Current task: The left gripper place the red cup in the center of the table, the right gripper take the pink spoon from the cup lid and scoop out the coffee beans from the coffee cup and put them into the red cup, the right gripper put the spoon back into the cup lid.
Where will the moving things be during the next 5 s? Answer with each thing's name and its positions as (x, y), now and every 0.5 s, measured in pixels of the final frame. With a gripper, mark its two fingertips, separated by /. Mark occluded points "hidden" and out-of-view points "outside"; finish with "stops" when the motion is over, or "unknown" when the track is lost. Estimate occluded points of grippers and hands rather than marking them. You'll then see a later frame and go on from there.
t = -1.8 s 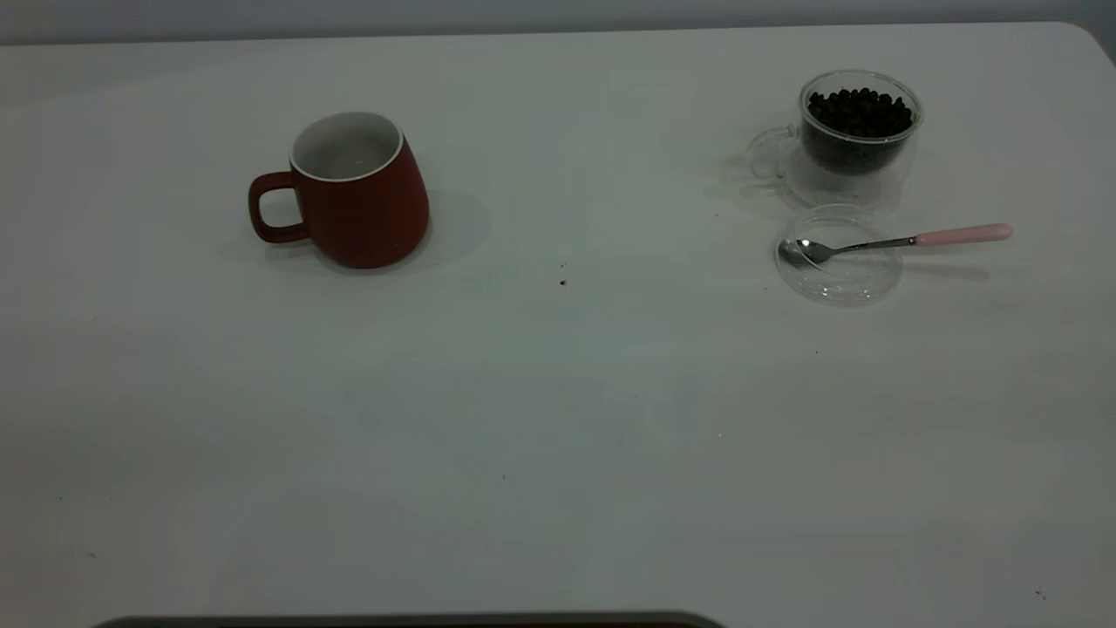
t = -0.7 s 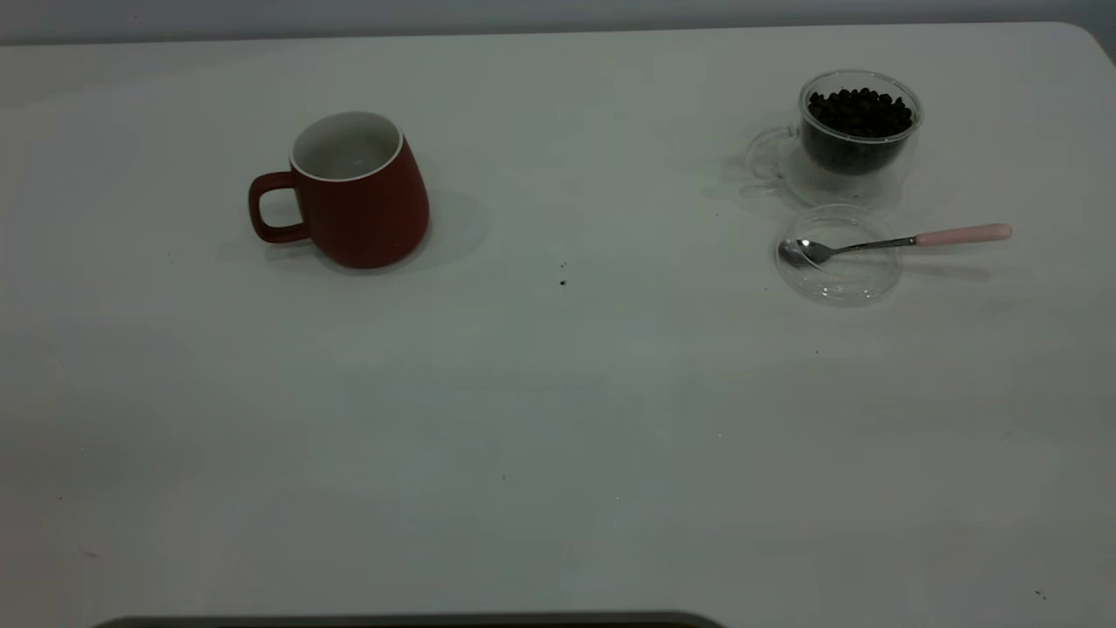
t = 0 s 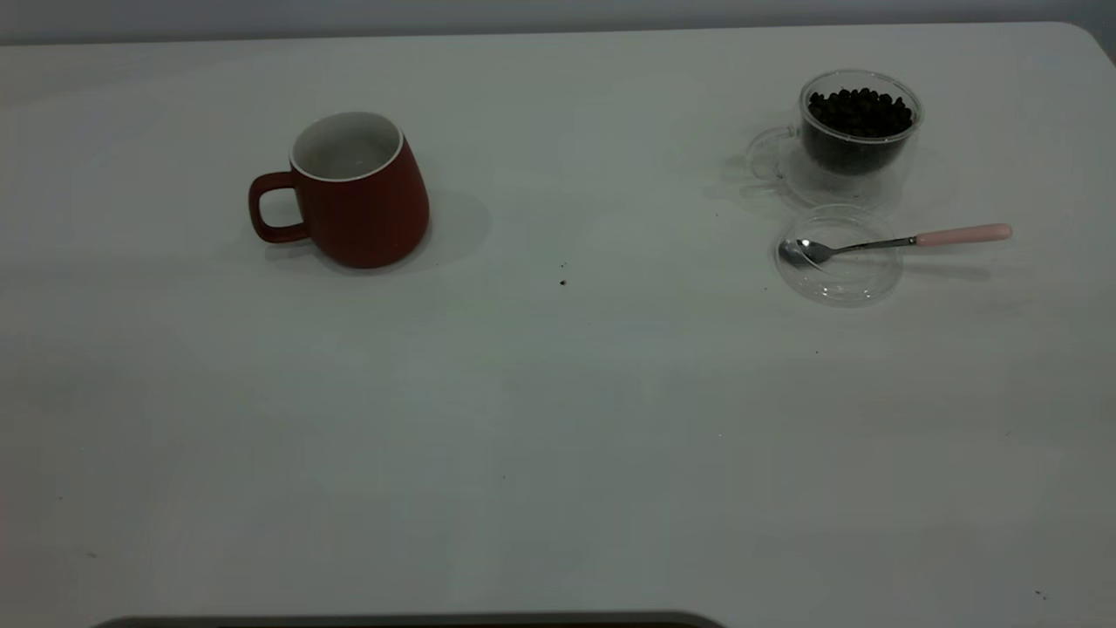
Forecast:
red cup: (351, 190) (351, 190) (351, 190) (355, 189) (379, 185) (404, 182) (475, 189) (498, 190) stops
robot's left gripper: outside outside (19, 126)/(75, 165) (193, 128)/(218, 175) (248, 153)/(262, 203) (332, 152)/(340, 206) (413, 151)/(418, 209) (438, 148)/(444, 206) (346, 133)/(361, 186) outside outside

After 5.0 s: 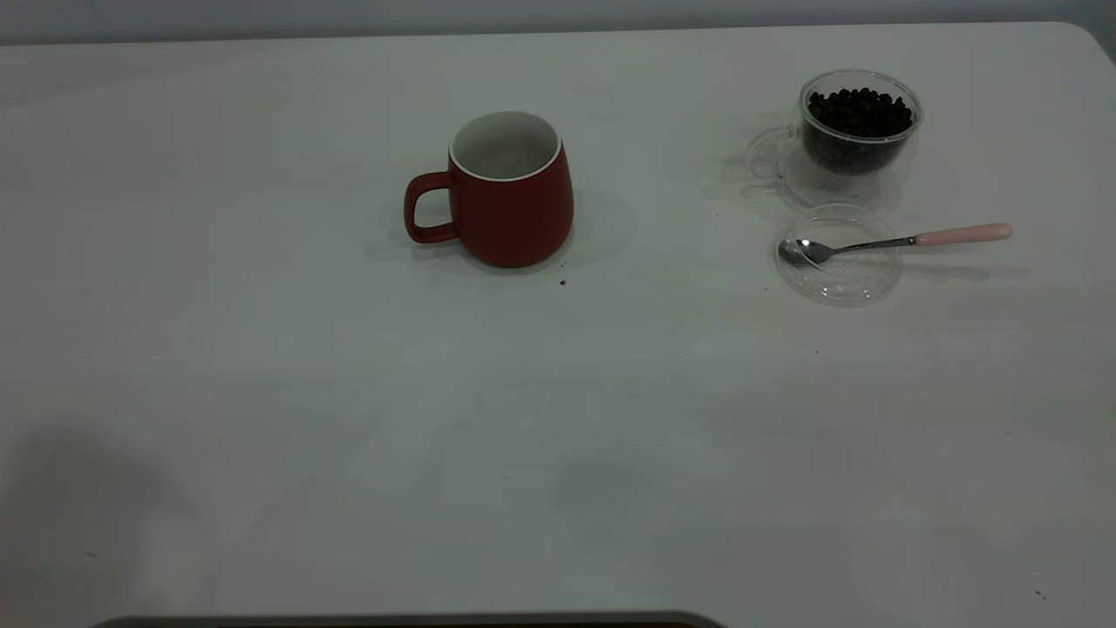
robot's right gripper: outside outside outside outside outside outside outside outside (1068, 2)/outside (1044, 140)/(1103, 174) (1023, 184)/(1064, 223)

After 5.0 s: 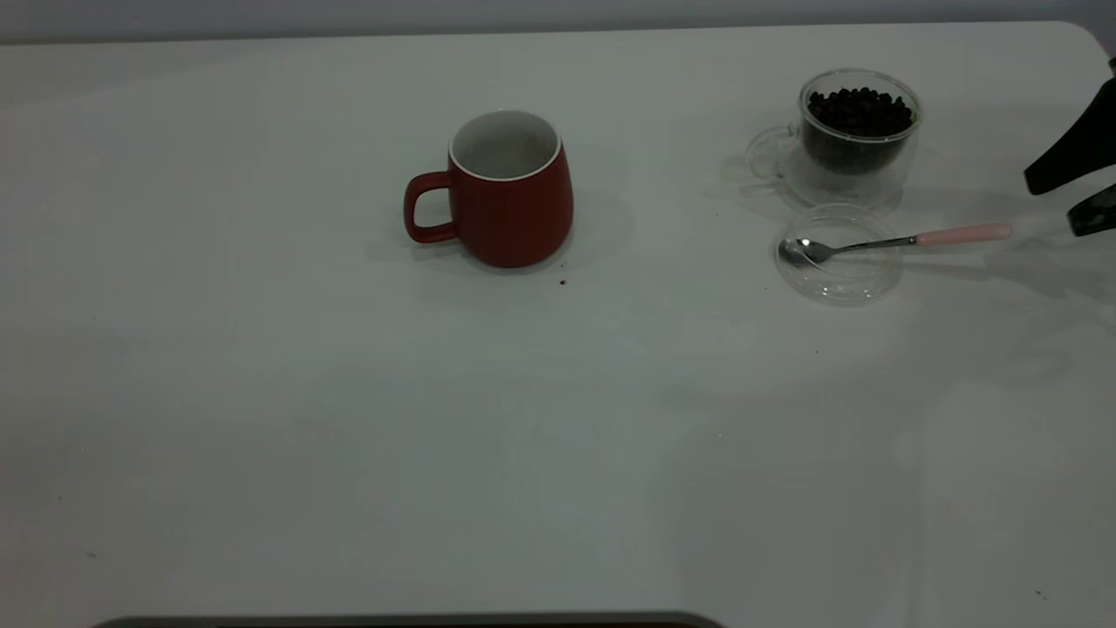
pink-handled spoon: (893, 242) (893, 242) (893, 242) (892, 242) (891, 241) (888, 239) (912, 219) (963, 125) (936, 73) (928, 108) (938, 101)
robot's right gripper: (1027, 182)/(1069, 221) (992, 190)/(1022, 235) (976, 196)/(1001, 243) (947, 219)/(970, 267) (936, 215)/(953, 257) (939, 230)/(948, 252) (949, 231)/(952, 239) (1028, 104)/(1032, 112) (992, 60)/(997, 67) (979, 100)/(984, 108) (1007, 96)/(1012, 105)

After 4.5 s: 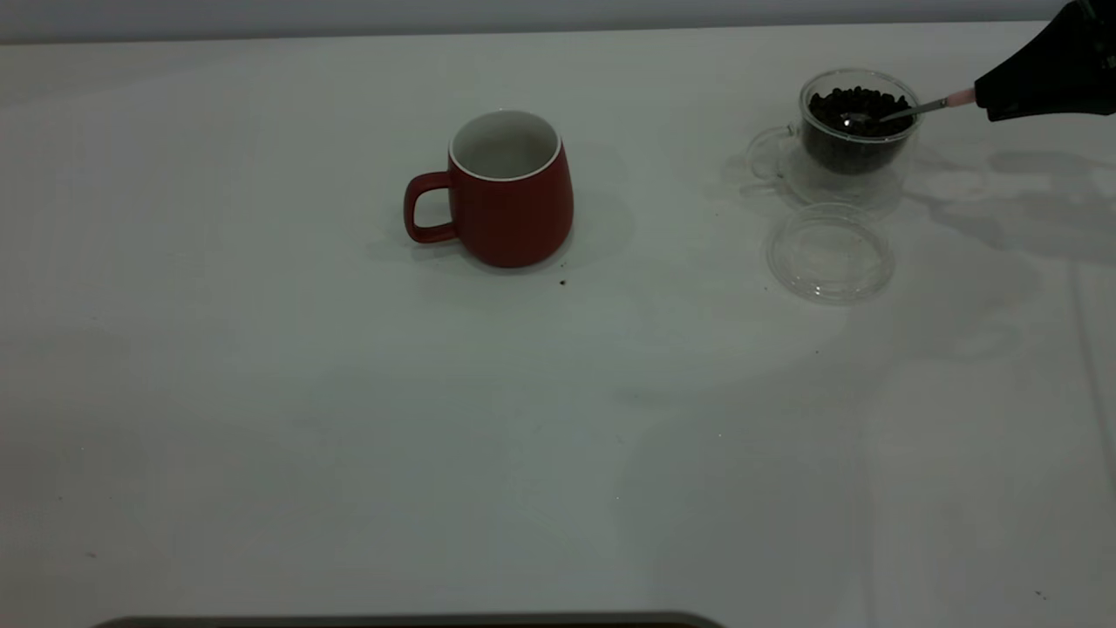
pink-handled spoon: (928, 108) (938, 101) (948, 94) (959, 88) (969, 84) (945, 43) (924, 0) (567, 0) (583, 42) (589, 89) (662, 62)
robot's right gripper: (980, 100)/(985, 107) (1005, 96)/(1010, 106) (1009, 77)/(1013, 87) (1013, 83)/(1015, 95) (1024, 94)/(1025, 106) (1032, 61)/(1033, 73) outside outside (644, 42)/(649, 53) (654, 83)/(659, 90) (646, 50)/(651, 54)

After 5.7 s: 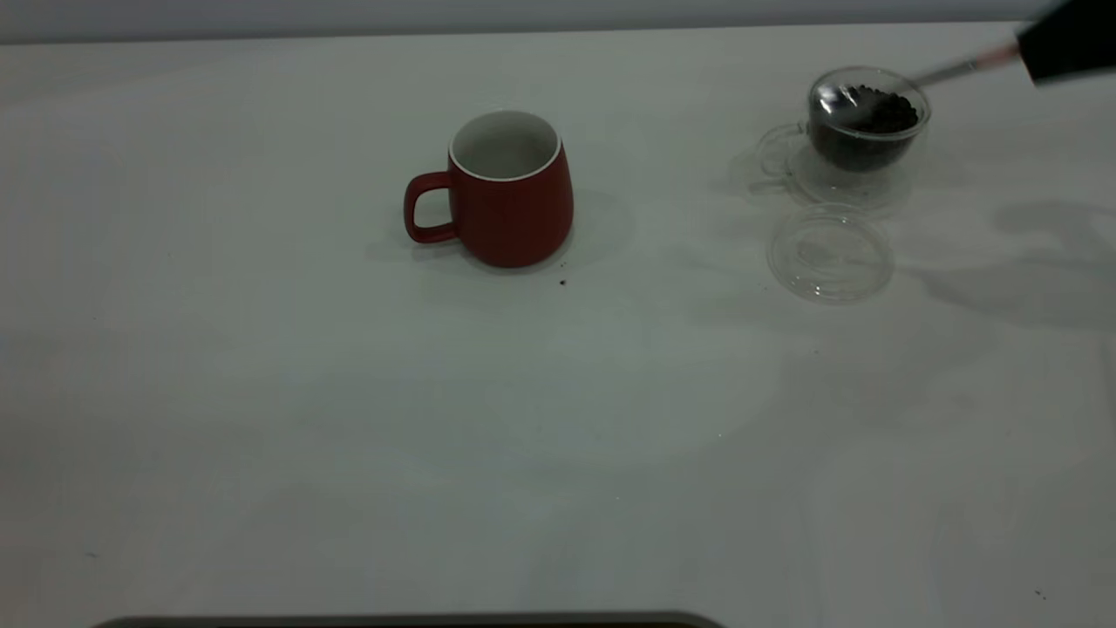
pink-handled spoon: (950, 72) (951, 178) (927, 230) (902, 238) (888, 239) (881, 236) stops
robot's right gripper: (1016, 51)/(1020, 60) (1012, 193)/(1017, 202) (977, 226)/(981, 235) (952, 237)/(958, 249) (938, 210)/(961, 252) (921, 192)/(957, 221) (925, 192)/(970, 206) outside outside outside outside

